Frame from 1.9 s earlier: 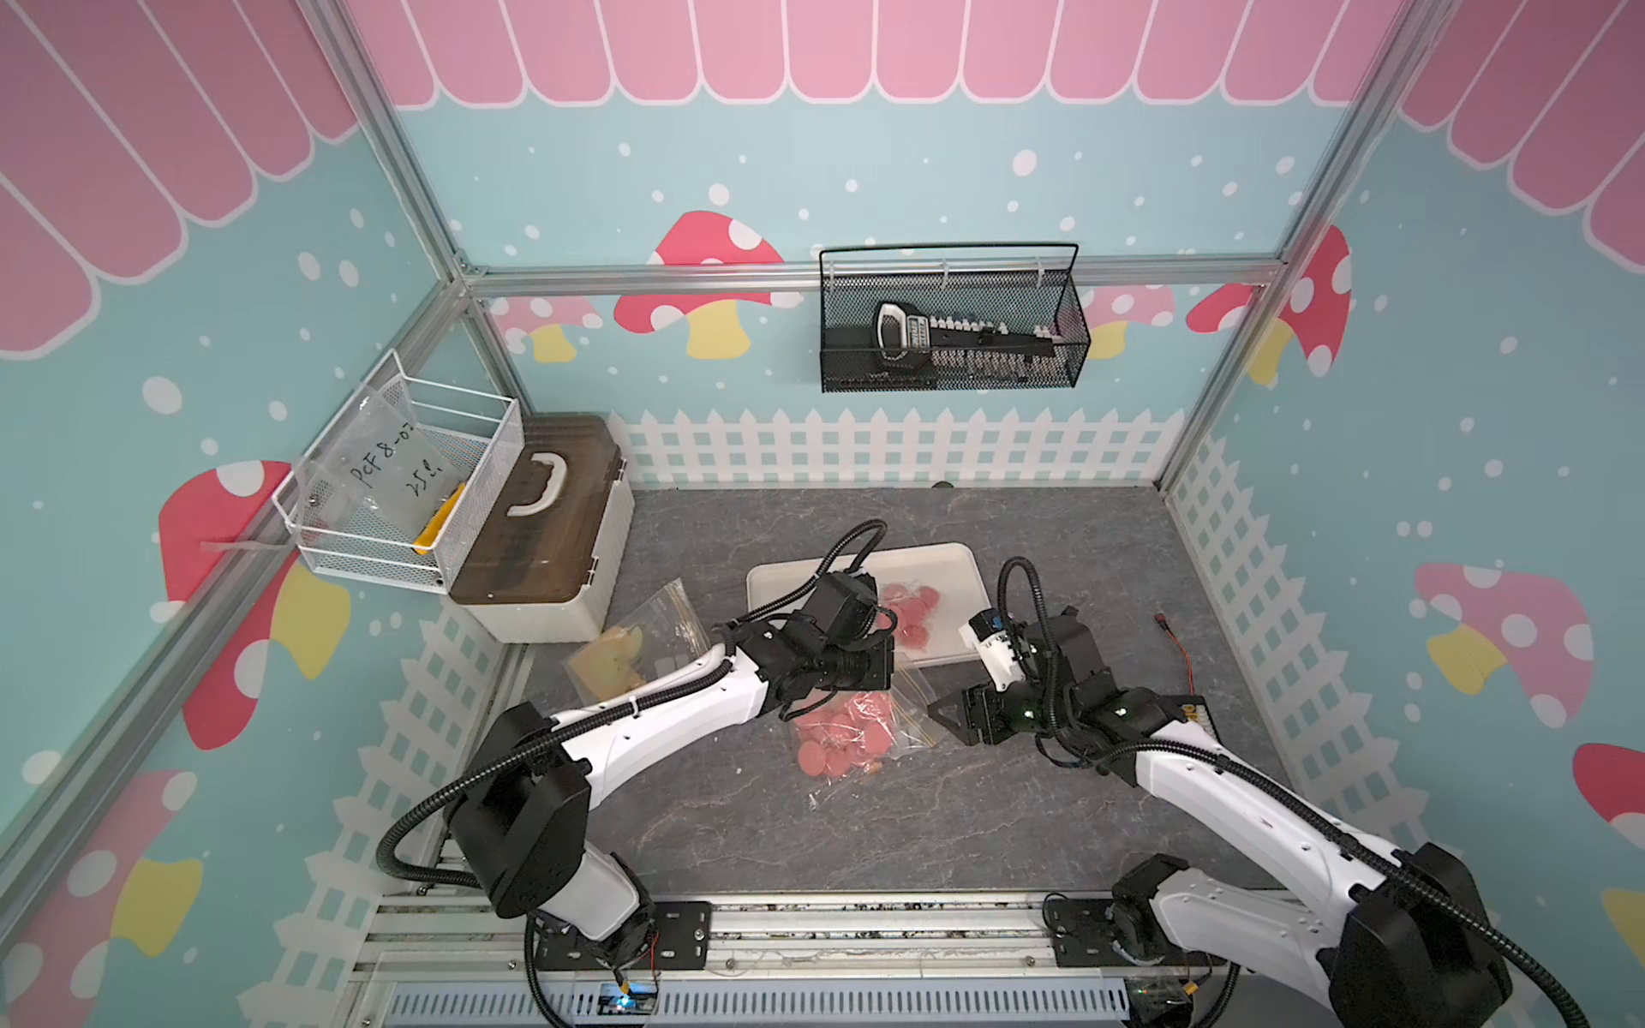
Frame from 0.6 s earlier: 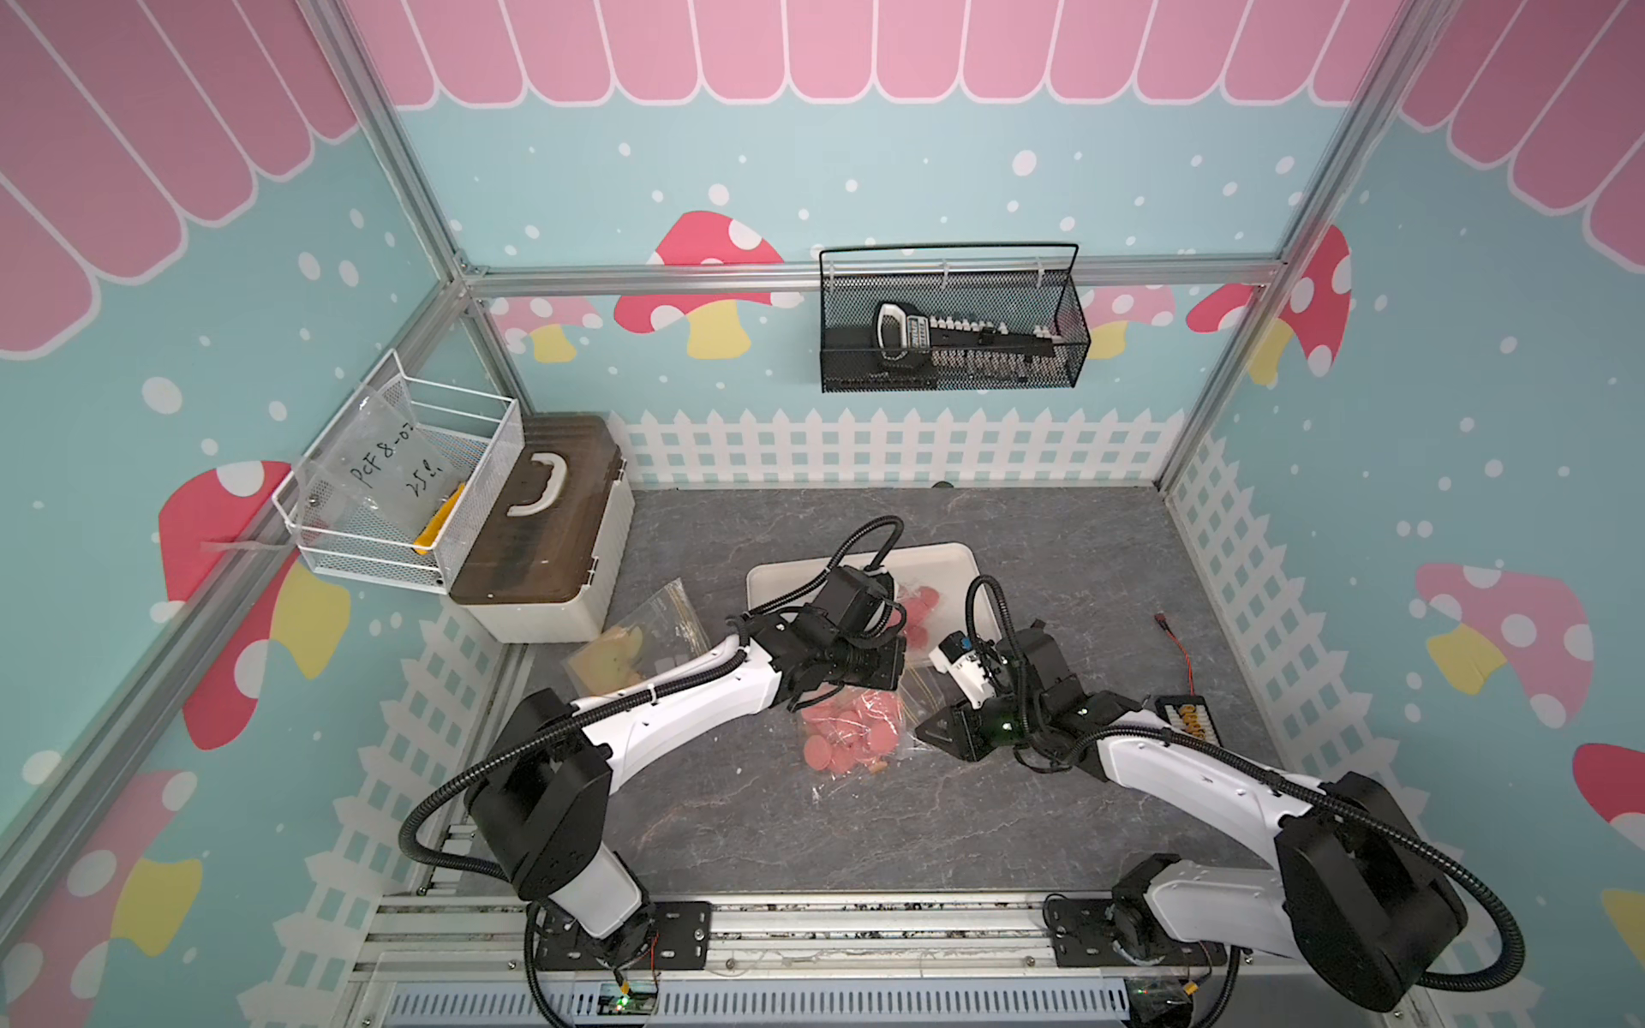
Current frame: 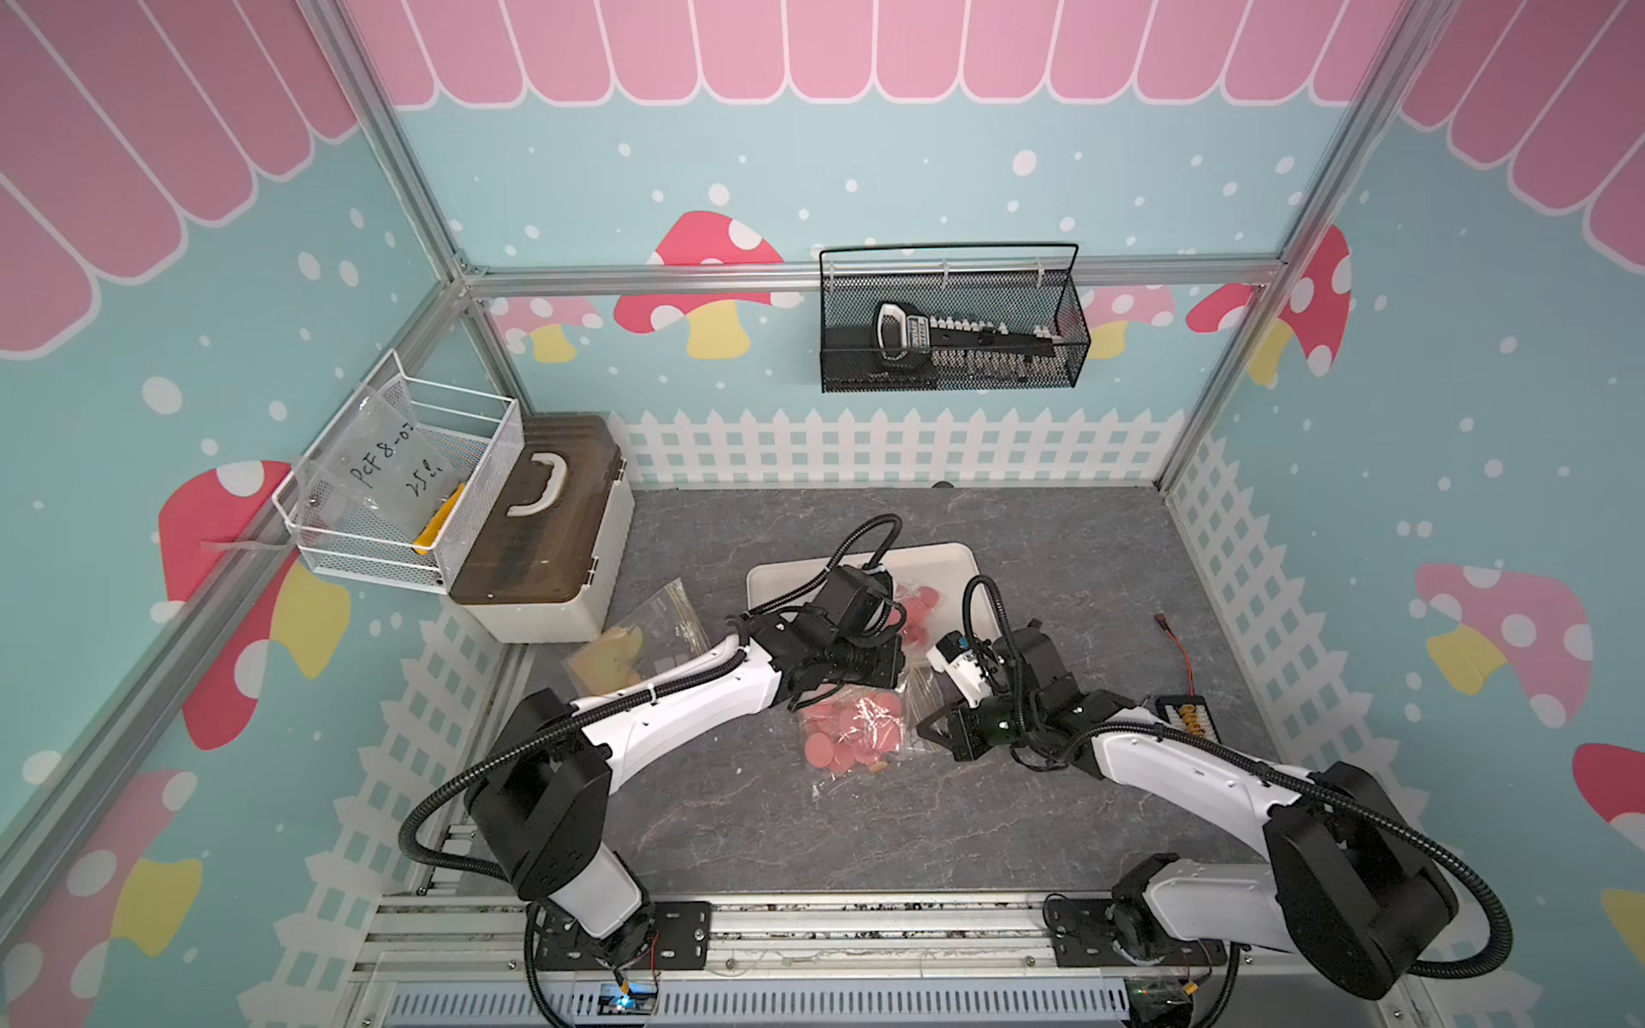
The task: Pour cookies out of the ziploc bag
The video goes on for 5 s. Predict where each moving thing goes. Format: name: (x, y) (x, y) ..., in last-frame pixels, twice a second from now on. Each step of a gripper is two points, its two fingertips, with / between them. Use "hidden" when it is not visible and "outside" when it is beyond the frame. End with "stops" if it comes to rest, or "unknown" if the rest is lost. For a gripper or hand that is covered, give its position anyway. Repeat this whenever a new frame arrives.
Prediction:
robot's left gripper: (895, 660)/(904, 662) (866, 648)/(910, 654) (813, 672)/(855, 675) (785, 733)/(820, 731) (775, 785)/(807, 778) (788, 795)/(815, 786) (809, 790)/(834, 781) (820, 791)/(840, 782) stops

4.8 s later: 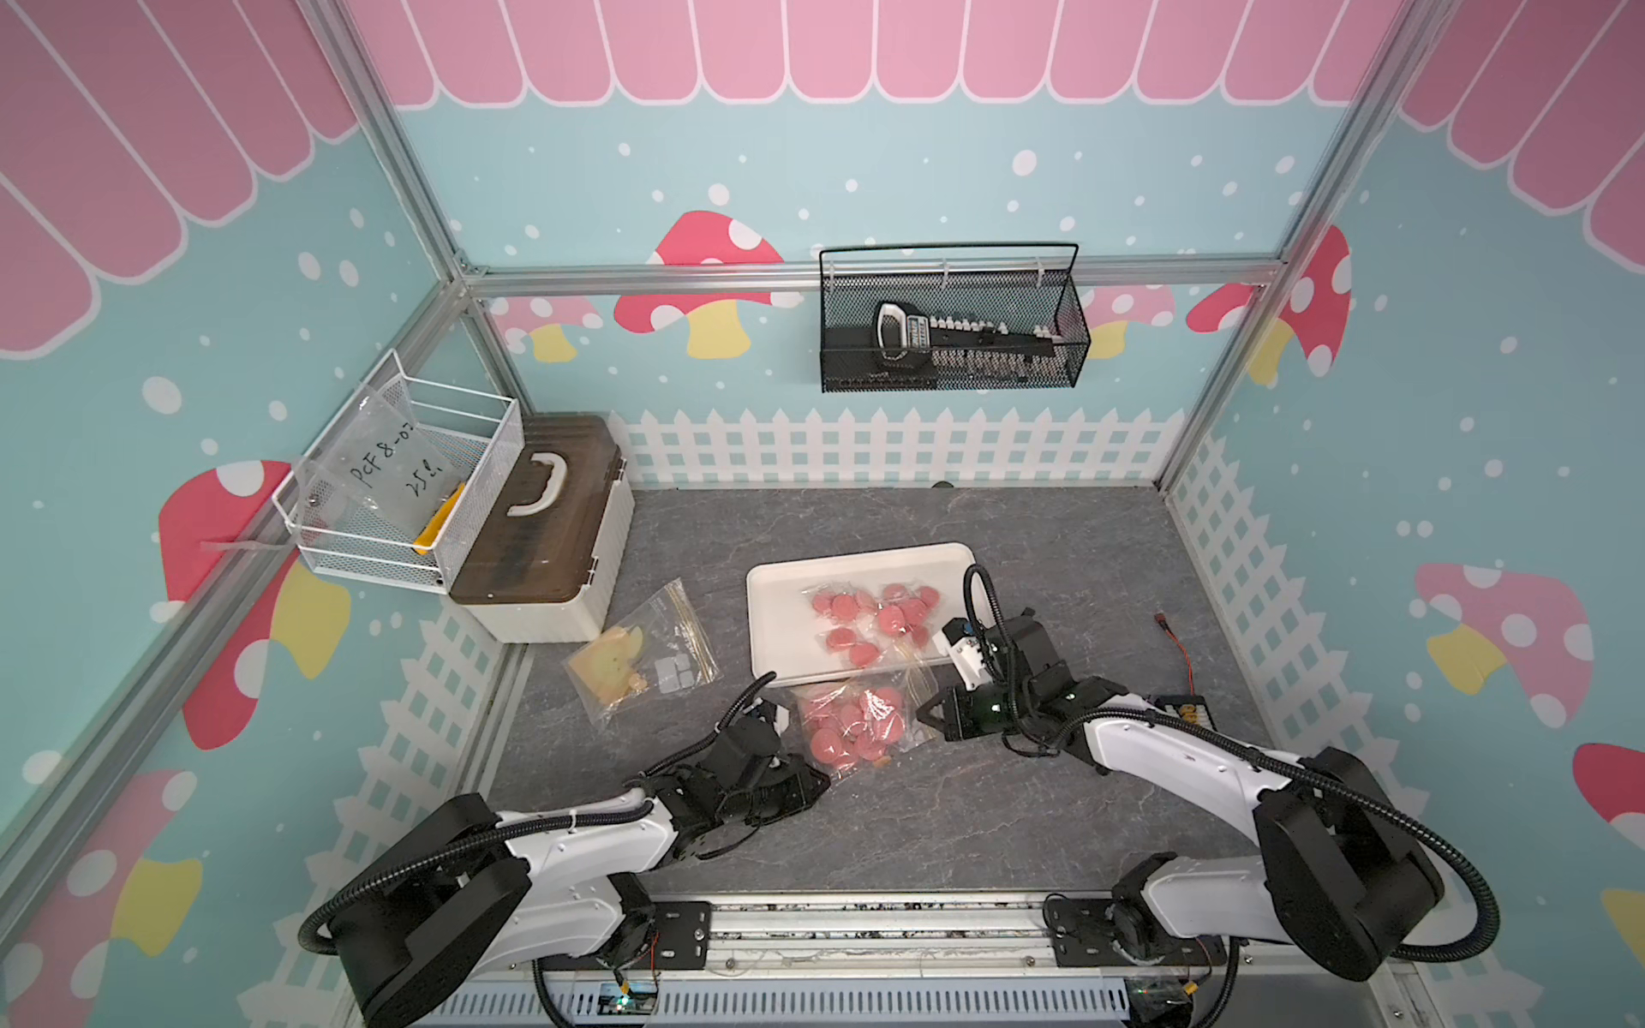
clear ziploc bag: (861, 722) (861, 722) (864, 717) (863, 711) (861, 703) (859, 693) (854, 681) (851, 657) (853, 630) (859, 617) (866, 601)
pink round cookies: (853, 727) (853, 727) (856, 722) (853, 714) (851, 708) (851, 700) (851, 693) (850, 665) (856, 632) (866, 625) (876, 614)
robot's left gripper: (823, 785)/(829, 783) (825, 785)/(825, 785) (825, 766)/(826, 766) (813, 743)/(813, 742) (808, 727)/(809, 727) (804, 720)/(805, 720) (807, 705)/(807, 705) (801, 673)/(802, 673) (798, 630)/(798, 630) (809, 593)/(810, 592) (818, 573)/(819, 573)
robot's right gripper: (918, 715)/(919, 714) (918, 714)/(920, 714) (918, 708)/(920, 707) (915, 691)/(916, 690) (911, 673)/(913, 672) (911, 670)/(912, 670) (908, 653)/(909, 653) (900, 623)/(901, 623) (893, 598)/(894, 598) (897, 590)/(898, 590) (898, 572)/(900, 572)

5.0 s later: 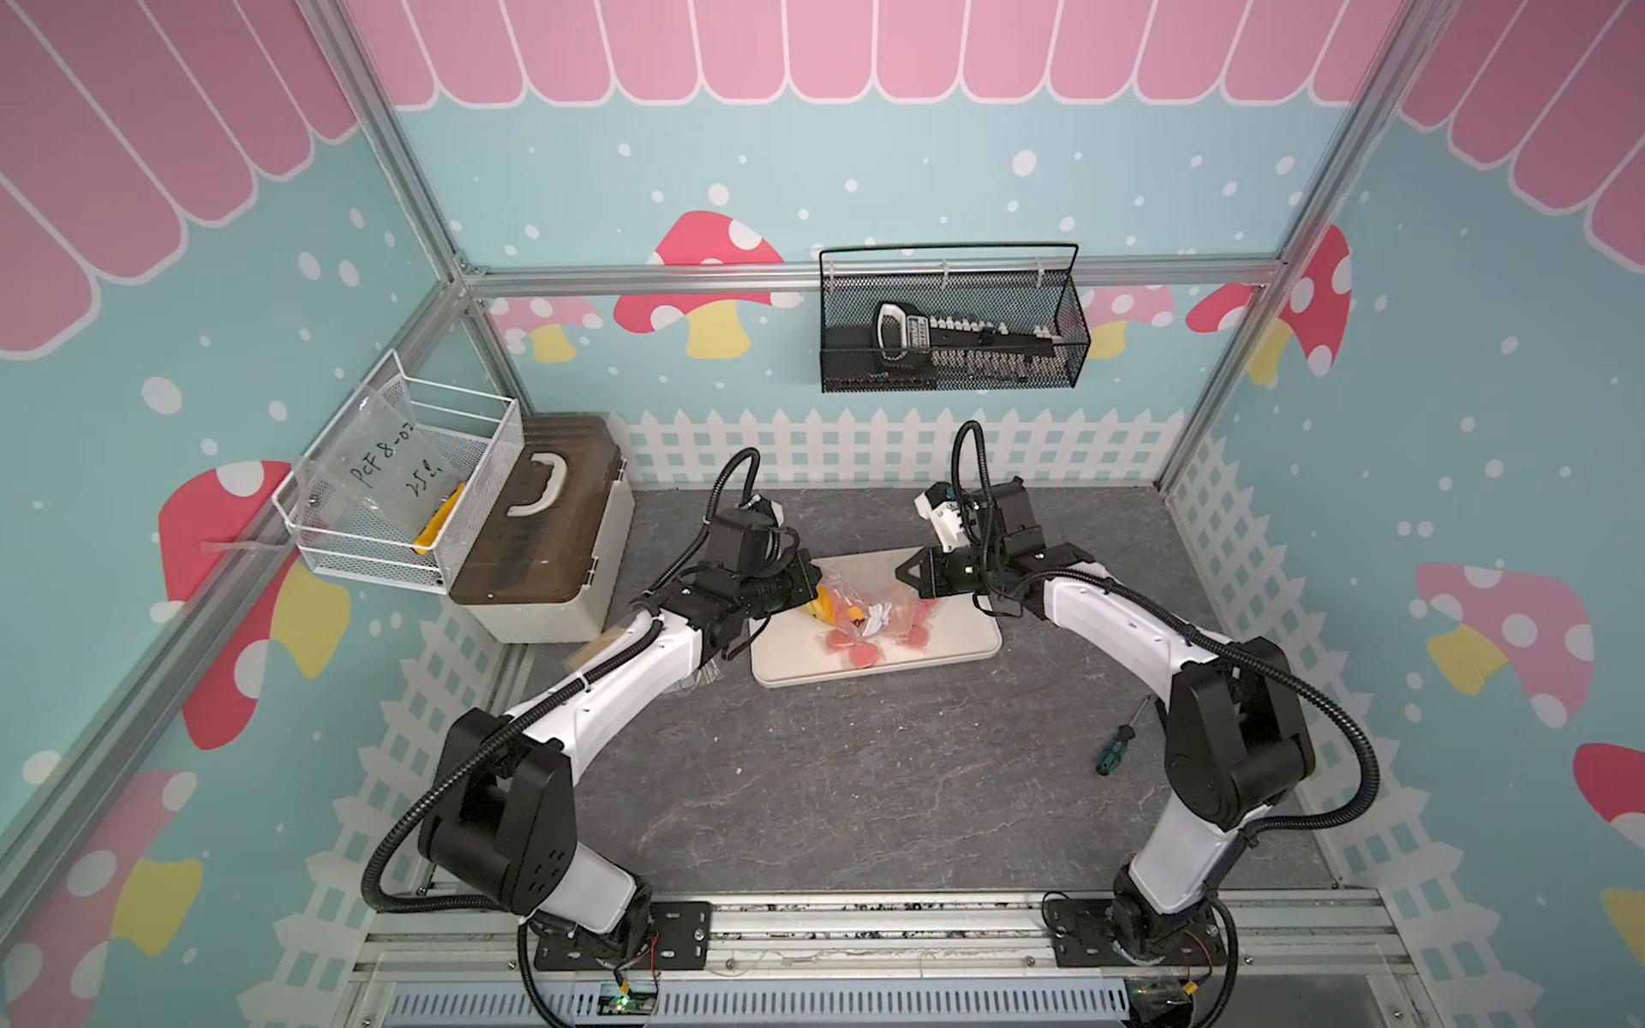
clear ziploc bag: (866, 601) (872, 592) (875, 588) (879, 585) (885, 580) (887, 575) (889, 573) (883, 573) (878, 573) (872, 574) (855, 580)
robot's left gripper: (818, 573)/(819, 573) (830, 553)/(831, 553) (838, 548)/(839, 548) (845, 535)/(845, 535) (850, 532)/(850, 532) (854, 534)/(855, 534) (855, 535)/(856, 535) (855, 527)/(855, 526) (852, 520)/(853, 520) (850, 519)/(850, 519) (832, 517)/(832, 517)
robot's right gripper: (898, 572)/(900, 572) (910, 564)/(911, 564) (915, 572)/(917, 572) (922, 575)/(923, 575) (933, 566)/(934, 566) (937, 554)/(938, 554) (938, 545)/(940, 545) (927, 556)/(928, 556) (924, 552)/(925, 553) (914, 559)/(916, 559) (890, 570)/(891, 570)

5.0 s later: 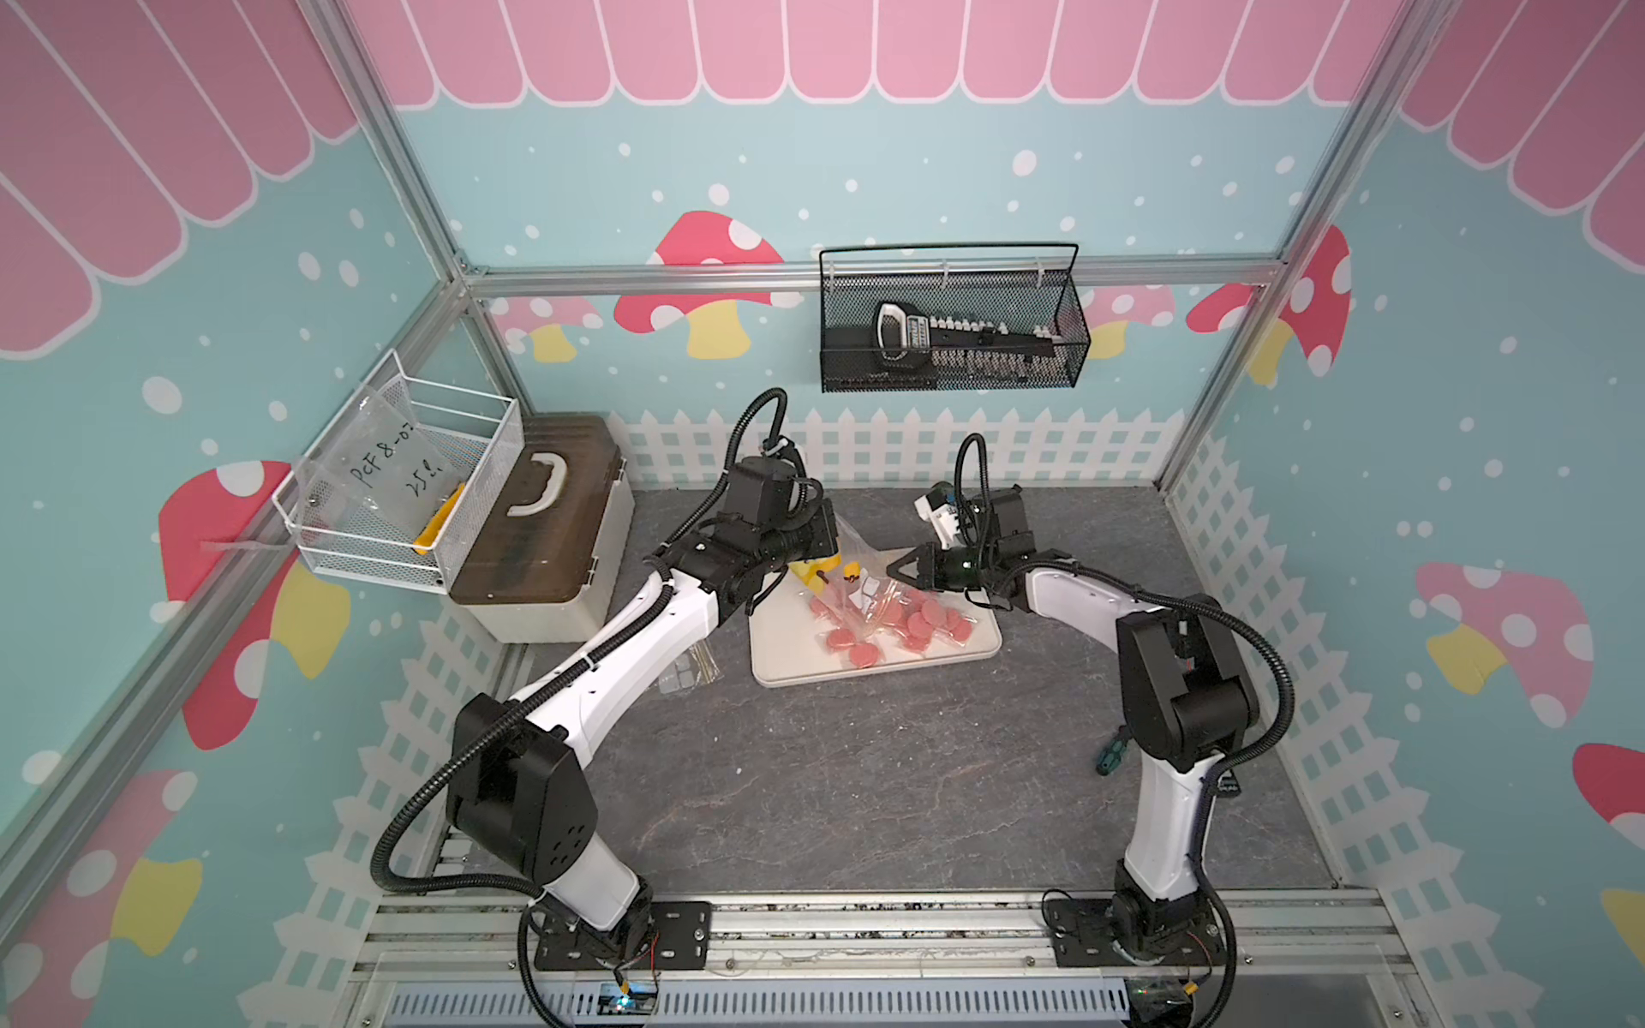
clear ziploc bag: (853, 581) (840, 589) (833, 591) (831, 591) (828, 591) (824, 591) (818, 591) (810, 591) (801, 591) stops
robot's left gripper: (831, 518)/(832, 517) (819, 522)/(820, 522) (808, 522)/(809, 522) (804, 521)/(804, 521) (797, 523)/(798, 523) (797, 519)/(797, 519) (797, 520)/(797, 520) (785, 520)/(786, 520) stops
robot's right gripper: (888, 570)/(890, 570) (873, 577)/(874, 577) (861, 577)/(862, 577) (858, 576)/(860, 576) (856, 567)/(857, 568) (850, 569)/(851, 569) (846, 571)/(846, 571) (837, 573)/(838, 573) (828, 574)/(829, 574) stops

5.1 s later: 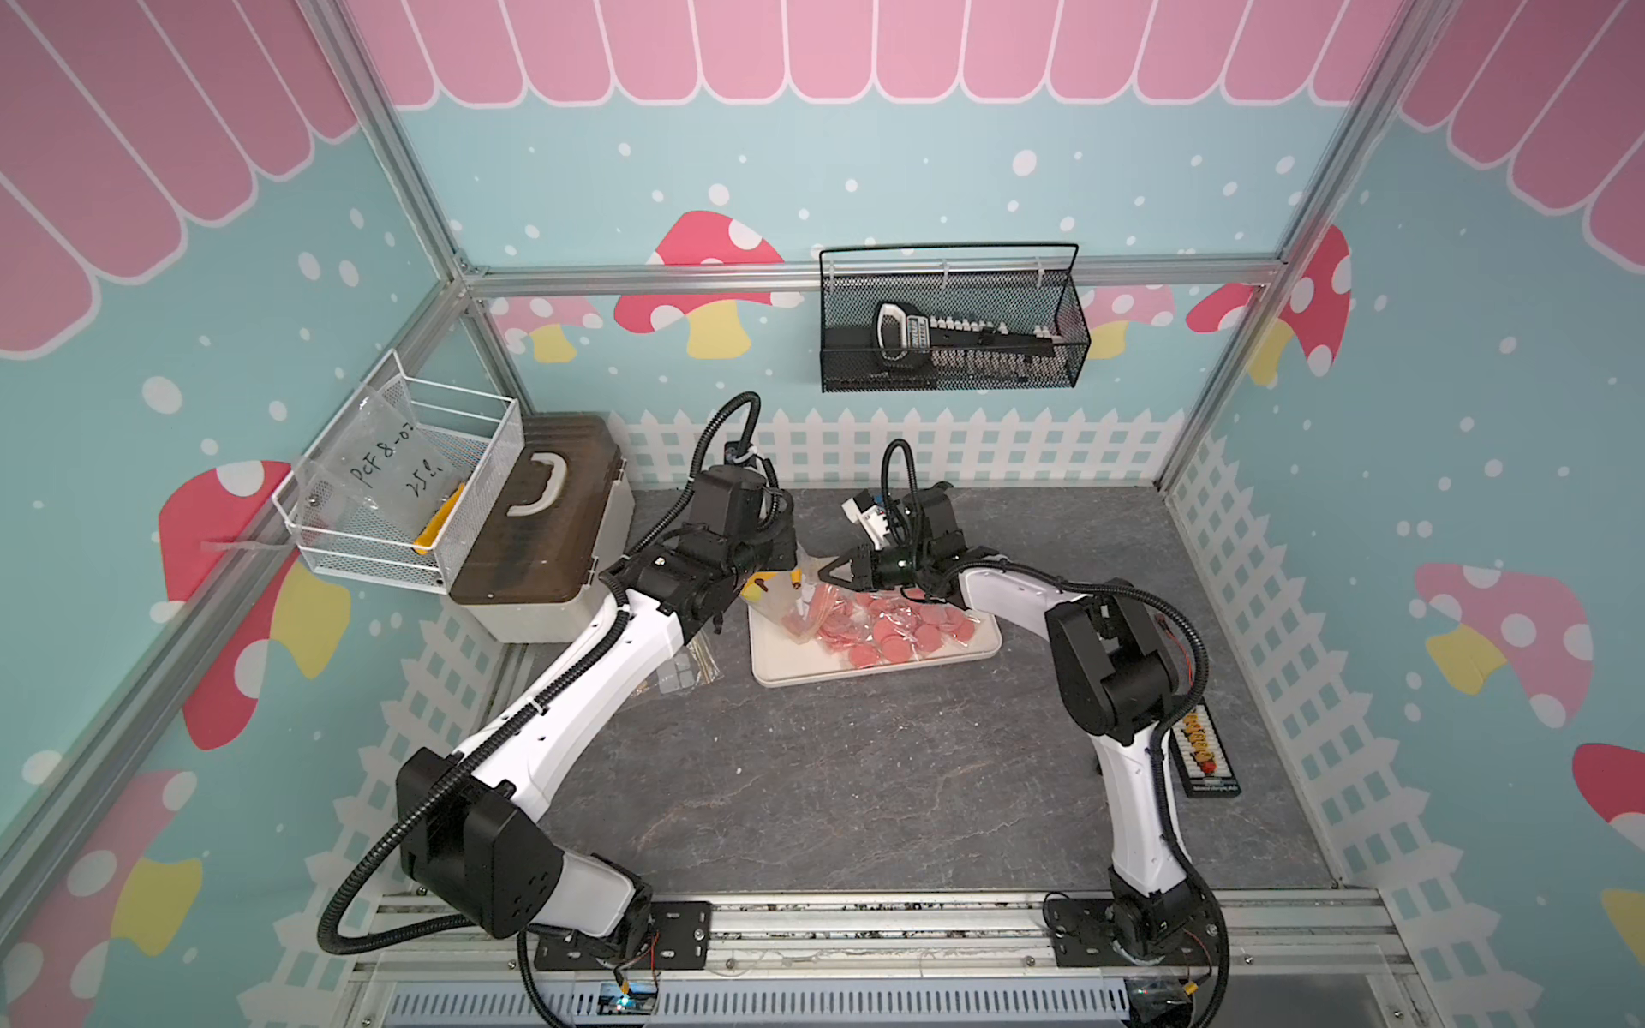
robot's right gripper: (820, 574)/(821, 574) (813, 570)/(814, 570) (813, 570)/(814, 570) (819, 581)/(821, 581) (838, 584)/(841, 585) (843, 580)/(848, 581) (847, 574)/(854, 575) stops

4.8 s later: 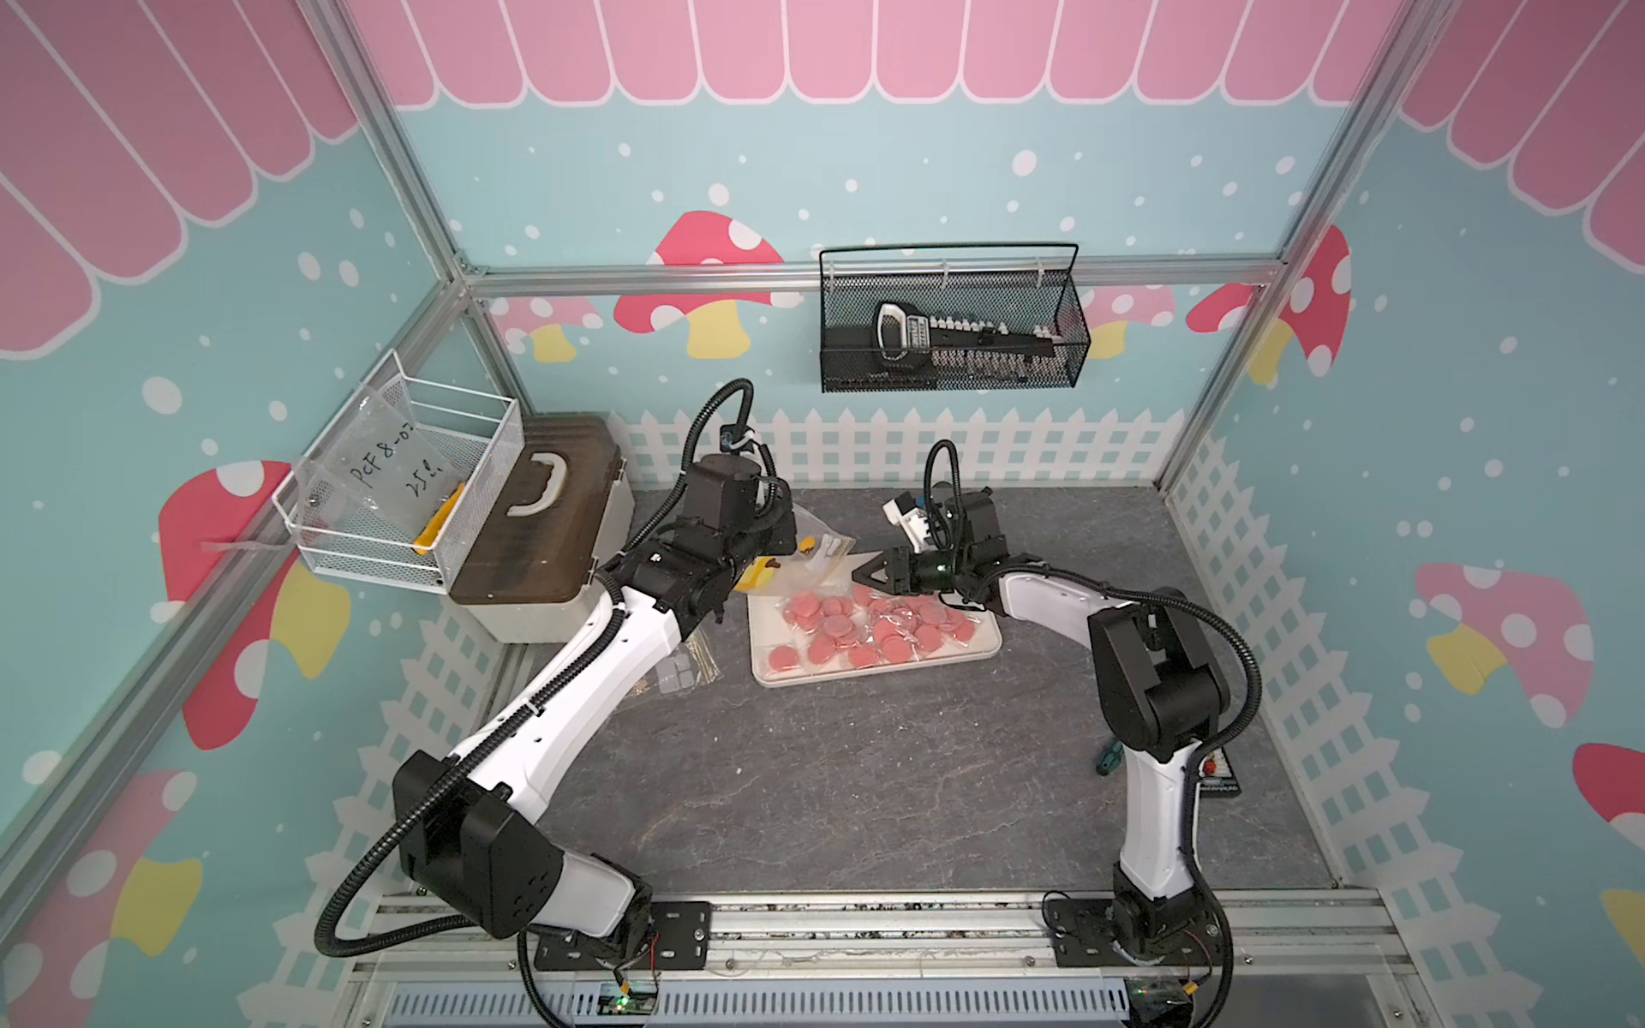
clear ziploc bag: (794, 560) (789, 558) (727, 558) (662, 581) (658, 615) (658, 638) stops
robot's left gripper: (776, 503)/(777, 503) (767, 498)/(767, 498) (722, 508)/(722, 508) (660, 515)/(660, 515) (654, 551)/(655, 551) (649, 583)/(652, 584) (642, 606)/(652, 607) (648, 612)/(659, 613) (658, 619)/(669, 620) (665, 626)/(677, 628) (678, 631)/(694, 633)
robot's right gripper: (854, 574)/(862, 575) (858, 576)/(868, 577) (871, 592)/(886, 592) (887, 609)/(903, 608) (899, 603)/(916, 602) (905, 602)/(922, 601) stops

